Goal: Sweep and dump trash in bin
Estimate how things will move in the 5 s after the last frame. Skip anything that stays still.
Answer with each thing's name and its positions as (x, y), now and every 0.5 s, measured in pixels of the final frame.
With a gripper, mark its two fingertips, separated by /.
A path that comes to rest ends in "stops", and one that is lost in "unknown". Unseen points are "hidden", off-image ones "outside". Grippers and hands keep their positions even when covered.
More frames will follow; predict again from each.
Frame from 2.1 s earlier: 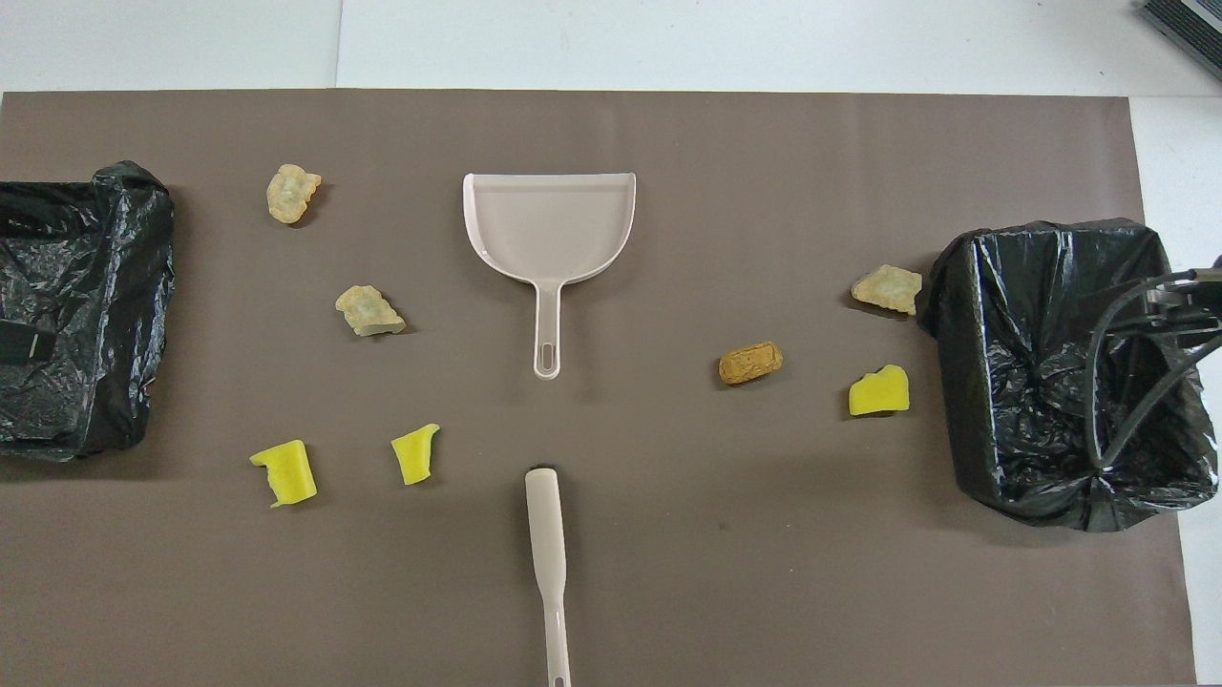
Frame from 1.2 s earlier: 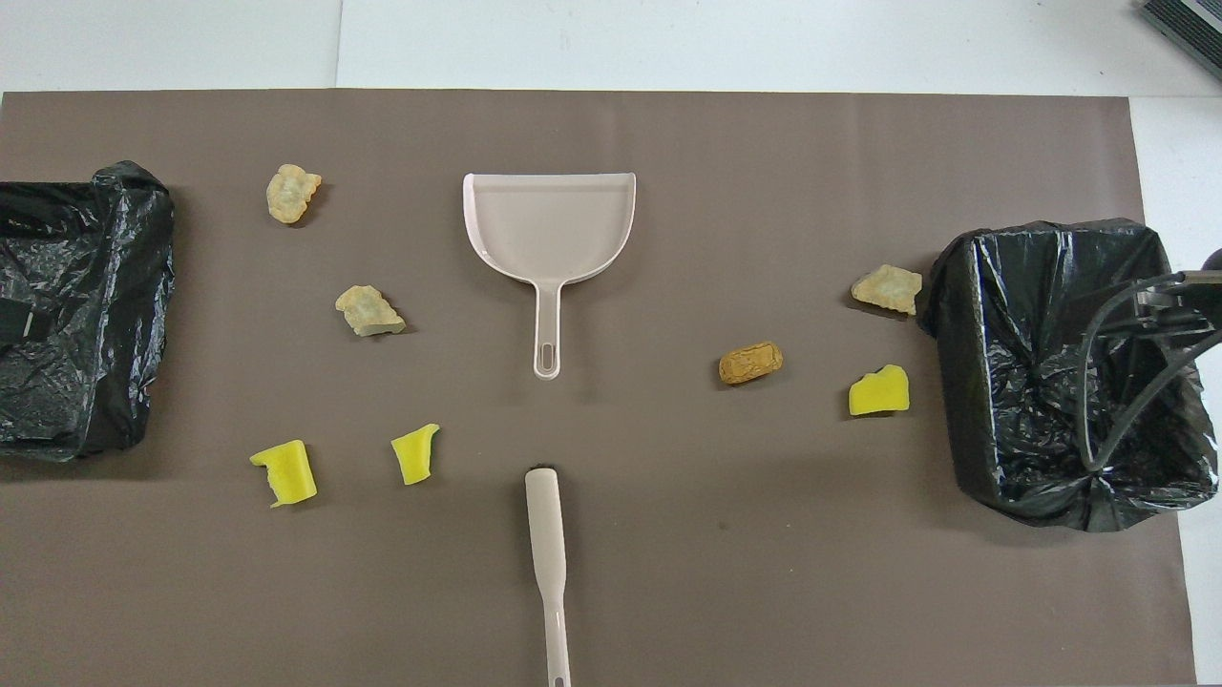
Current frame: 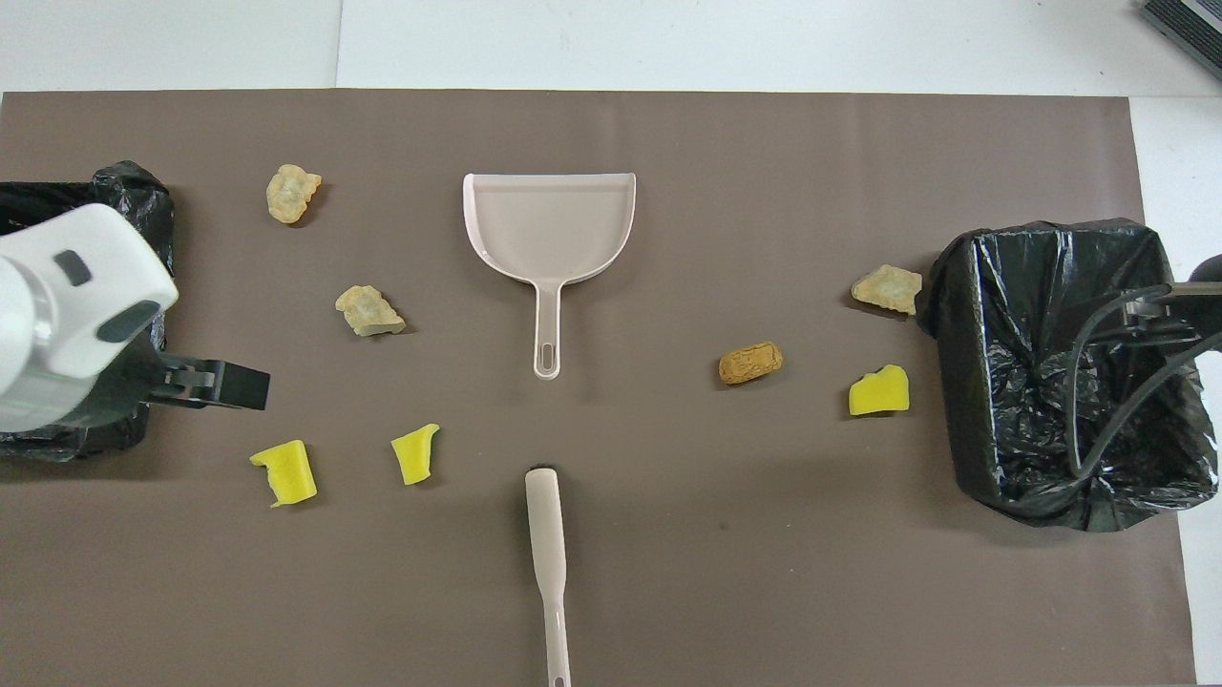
beige hand brush: (550, 569) (550, 569) (550, 569) (550, 569) (550, 569) (544, 568) (495, 542) (395, 492) (311, 428) (258, 483) (242, 536)
jagged beige food scrap: (369, 311) (369, 311) (369, 311) (369, 311) (369, 311) (369, 311) (369, 311) (369, 311) (364, 298) (359, 286) (359, 286)
small yellow sponge piece: (414, 452) (414, 452) (414, 452) (414, 452) (414, 452) (414, 452) (410, 449) (387, 437) (341, 354) (342, 342) (342, 342)
robot's left gripper: (265, 398)/(159, 390) (431, 479)/(339, 471) (541, 564)/(459, 559) (584, 629)/(509, 625) (582, 627)/(514, 624) (560, 623)/(540, 622) (508, 594)/(487, 593) (402, 531)/(382, 530) (312, 443)/(291, 443) (261, 515)/(237, 521) (264, 581)/(242, 596)
robot's right gripper: (1160, 343)/(1061, 339) (1139, 351)/(1042, 348) (1089, 348)/(994, 352) (1014, 343)/(924, 354) (920, 332)/(836, 343) (921, 332)/(836, 342) (889, 335)/(806, 343) (818, 325)/(737, 329) (716, 308)/(641, 308) (598, 302)/(529, 300) (572, 312)/(516, 316)

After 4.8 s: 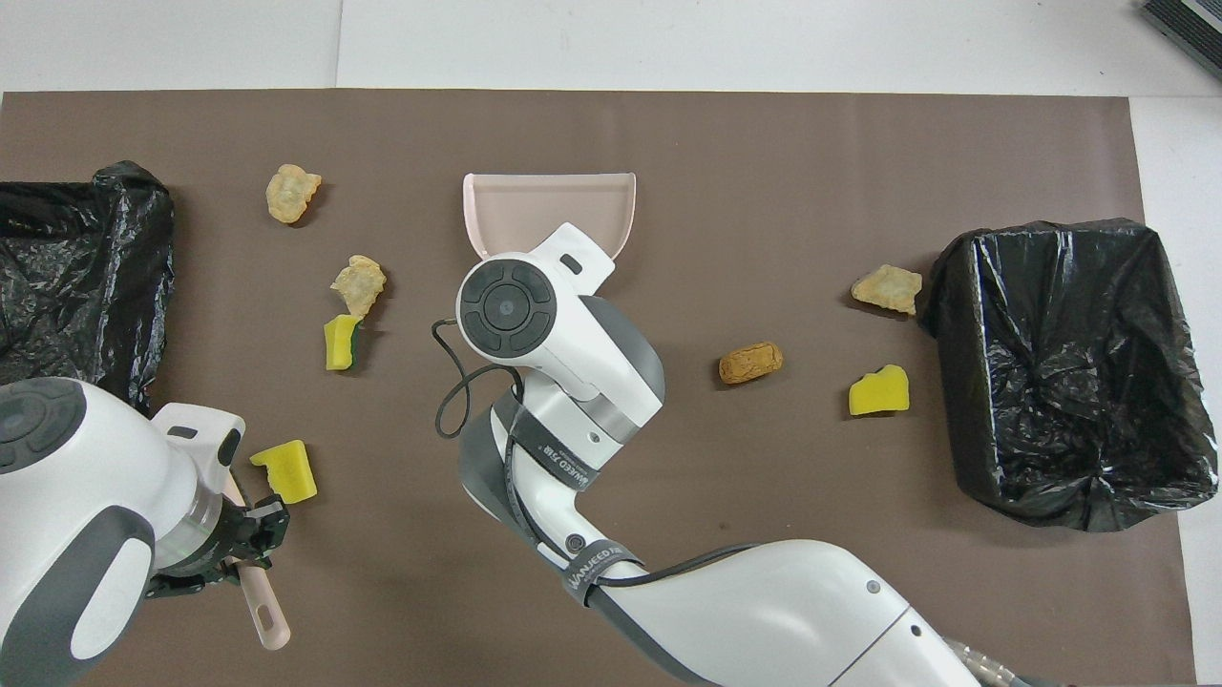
pale pink dustpan: (550, 240) (550, 240) (555, 240) (580, 222) (600, 212) (605, 237) (604, 268) (599, 304) (586, 321) (578, 330) (578, 330)
beige hand brush: (227, 540) (264, 531) (294, 474) (301, 389) (235, 321) (219, 241) (214, 201) (233, 236) (258, 296) (293, 334) (383, 357)
rounded beige food scrap: (292, 193) (292, 193) (292, 193) (292, 193) (292, 193) (292, 193) (294, 196) (305, 217) (323, 265) (347, 294) (430, 311)
jagged beige food scrap: (359, 286) (359, 286) (366, 285) (374, 284) (374, 284) (374, 284) (374, 284) (375, 285) (381, 288) (397, 291) (480, 301)
large yellow sponge piece: (286, 471) (294, 463) (314, 407) (332, 344) (330, 343) (330, 343) (330, 343) (330, 344) (332, 345) (348, 350) (440, 370)
small yellow sponge piece: (342, 342) (342, 342) (360, 336) (384, 340) (386, 345) (386, 345) (386, 345) (386, 345) (386, 345) (400, 348) (476, 363)
robot's left gripper: (261, 558)/(238, 571) (298, 591)/(278, 605) (339, 480)/(321, 493) (321, 424)/(301, 433) (245, 367)/(223, 369) (208, 281)/(188, 276) (200, 241)/(181, 233) (210, 274)/(195, 263) (240, 338)/(224, 328) (286, 381)/(267, 377) (377, 394)/(359, 391)
robot's right gripper: (578, 311)/(514, 315) (569, 322)/(524, 325) (560, 336)/(537, 338) (609, 317)/(584, 323) (674, 281)/(651, 293) (711, 268)/(699, 290) (724, 263)/(721, 287) (712, 284)/(713, 309) (688, 302)/(690, 325) stops

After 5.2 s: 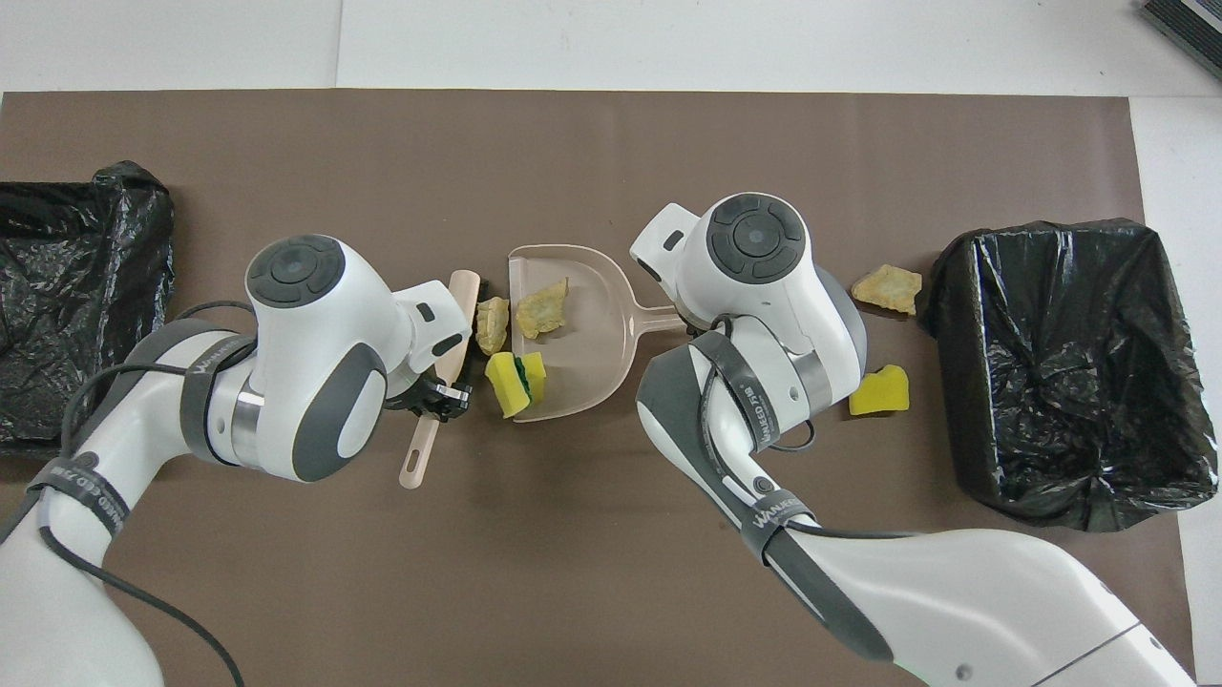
pale pink dustpan: (578, 330) (579, 330) (581, 330) (591, 322) (635, 289) (741, 254) (891, 253) (1054, 292) (1144, 330) (1184, 357) (1205, 363)
beige hand brush: (443, 370) (499, 373) (508, 374) (483, 405) (482, 507) (526, 578) (544, 603) stops
rounded beige food scrap: (491, 322) (542, 327) (554, 329) (564, 322) (605, 288) (706, 256) (851, 258) (1009, 298) (1057, 322) (1022, 328) (1014, 329)
jagged beige food scrap: (542, 309) (571, 296) (582, 290) (590, 282) (632, 247) (736, 210) (881, 204) (1039, 240) (1089, 270) (1056, 286) (1055, 297)
large yellow sponge piece: (506, 384) (547, 390) (569, 385) (579, 378) (623, 348) (727, 317) (879, 321) (1044, 361) (1123, 395) (1142, 420) (1069, 424)
small yellow sponge piece: (531, 374) (556, 365) (574, 361) (585, 353) (626, 320) (731, 287) (886, 287) (1051, 326) (1131, 362) (1154, 389) (1072, 391)
robot's left gripper: (443, 409)/(424, 406) (495, 408)/(476, 407) (530, 408)/(510, 409) (497, 440)/(476, 445) (502, 547)/(481, 551) (554, 634)/(533, 637) (561, 665)/(541, 667) (563, 665)/(541, 667) (589, 606)/(517, 610) (489, 460)/(409, 459) (335, 373)/(237, 365)
robot's right gripper: (692, 303)/(695, 327) (693, 304)/(695, 328) (696, 305)/(698, 328) (699, 301)/(701, 325) (749, 261)/(751, 285) (867, 224)/(870, 251) (1035, 209)/(1039, 238) outside outside outside outside

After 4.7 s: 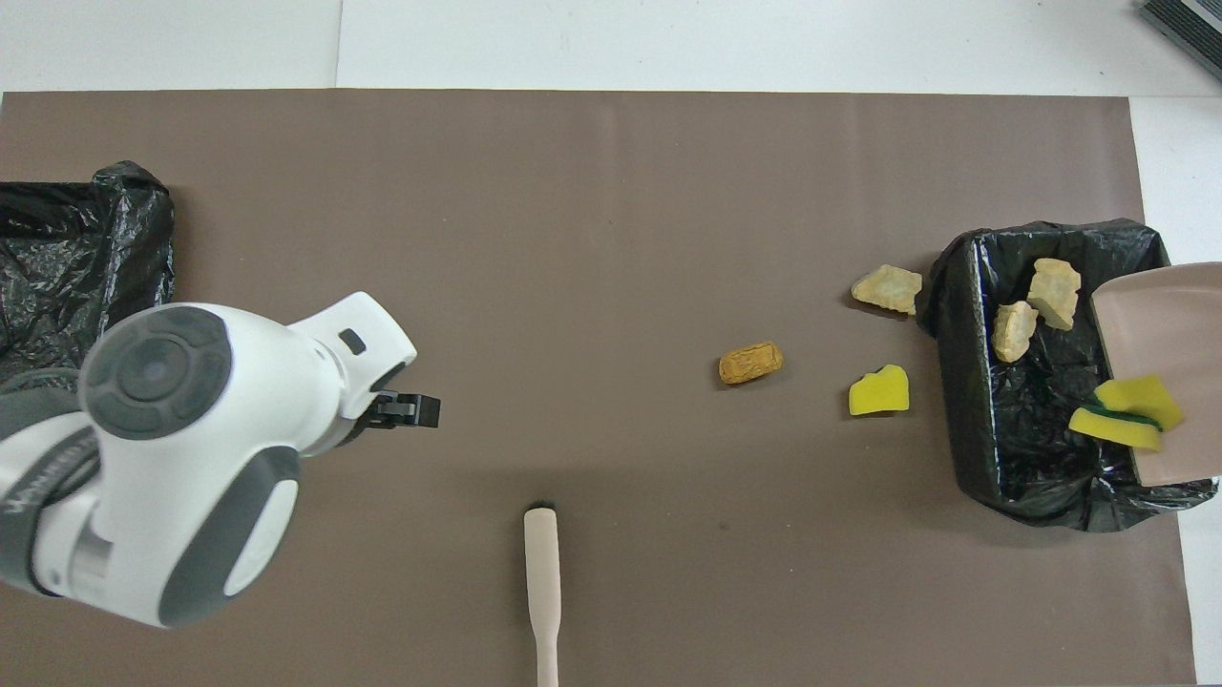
pale pink dustpan: (1199, 366) (1210, 361) (1145, 329) (933, 266) (778, 235) (656, 236) (578, 233) (556, 240) stops
large yellow sponge piece: (1115, 427) (1034, 422) (1029, 422) (1029, 422) hidden (1029, 422) stops
small yellow sponge piece: (1140, 401) (1021, 383) (1014, 382) (1014, 382) hidden (1014, 382) stops
robot's left gripper: (419, 413)/(333, 409) (272, 357)/(162, 346) (209, 316)/(90, 304) (179, 310)/(59, 297) (108, 307)/outside (72, 306)/outside (75, 306)/outside (80, 306)/outside (84, 302)/outside (92, 271)/outside (295, 214)/(198, 200)
robot's right gripper: outside outside outside (1101, 280)/(1092, 311) (880, 272)/(863, 295) (698, 316)/(676, 329) (611, 327)/(587, 333) (570, 339)/(545, 341) (596, 332)/(521, 331) (610, 413)/(529, 409) (581, 562)/(501, 560)

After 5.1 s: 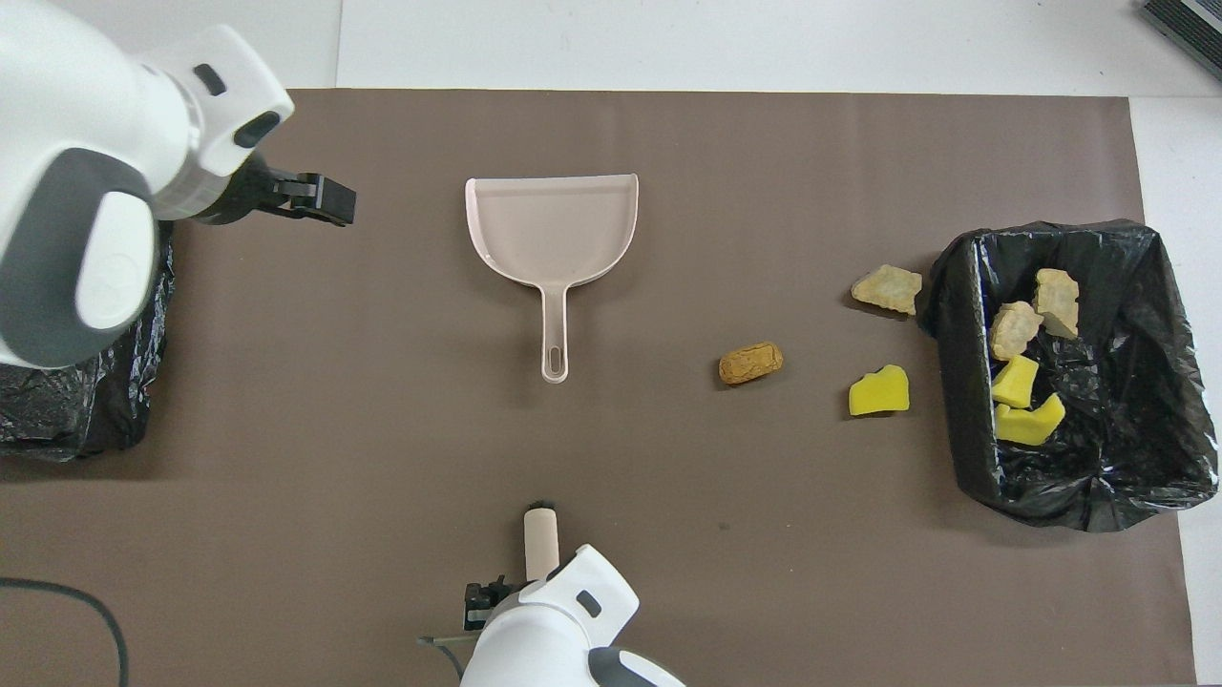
pale pink dustpan: (554, 242) (554, 242) (554, 242) (554, 242) (555, 235) (534, 233) (490, 271) (497, 325) (526, 359) stops
beige hand brush: (544, 603) (544, 603) (544, 603) (550, 603) (579, 586) (647, 527) (768, 450) (913, 366) (902, 345) (785, 378) (816, 385)
angular beige food scrap: (888, 288) (888, 288) (888, 288) (888, 288) (888, 288) (888, 288) (888, 288) (888, 288) (878, 287) (768, 319) (722, 328)
orange-brown nugget: (750, 363) (750, 363) (750, 363) (750, 363) (750, 363) (750, 363) (750, 363) (750, 363) (748, 363) (723, 367) (697, 374)
robot's left gripper: (346, 211)/(253, 200) (518, 226)/(440, 222) (577, 275)/(507, 274) (588, 294)/(520, 293) (574, 288)/(535, 288) (533, 291)/(510, 285) (419, 310)/(405, 289) (414, 351)/(407, 328) (443, 388)/(437, 364) (434, 385)/(428, 361) (430, 398)/(423, 375)
robot's right gripper: (588, 584)/(509, 583) (587, 677)/(512, 673) (580, 679)/(527, 676) (560, 676)/(539, 675) (579, 657)/(558, 655) (653, 594)/(632, 594) (774, 514)/(752, 515) (930, 415)/(907, 417) (926, 393)/(906, 395) (806, 434)/(787, 437) (852, 433)/(830, 435)

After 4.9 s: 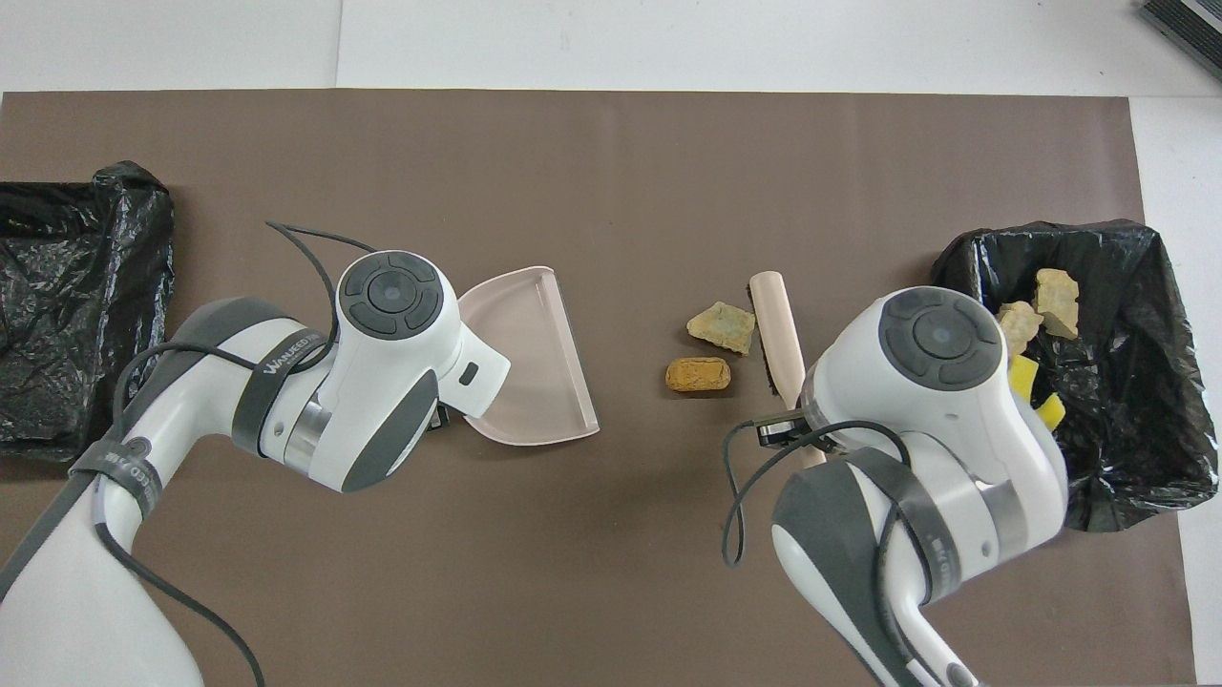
pale pink dustpan: (517, 361) (519, 366) (534, 382) (527, 383) (527, 383) (521, 380) (521, 380) (516, 378) (510, 376) stops
beige hand brush: (789, 374) (888, 417) (928, 475) (864, 464) (777, 426) (730, 399) (620, 445) (604, 436) (618, 411) (632, 385) (584, 393)
angular beige food scrap: (722, 328) (722, 328) (722, 328) (722, 328) (706, 320) (686, 300) (662, 292) (636, 304) (609, 323) (582, 341) (541, 366)
orange-brown nugget: (697, 374) (697, 374) (697, 374) (697, 374) (688, 374) (648, 372) (541, 424) (512, 435) (506, 434) (501, 432) (477, 420)
rounded yellow sponge piece: hidden (861, 410) (861, 410) (834, 403) (739, 375) (692, 359) (571, 391) (541, 396) (539, 393) (537, 390) (516, 400)
robot's right gripper: (819, 434)/(797, 438) (899, 475)/(877, 473) (931, 536)/(910, 531) (864, 517)/(844, 513) (789, 480)/(769, 480) (746, 455)/(726, 456) (634, 500)/(614, 503) (669, 484)/(648, 487) (791, 388)/(771, 391) (684, 424)/(665, 430) (617, 448)/(600, 456)

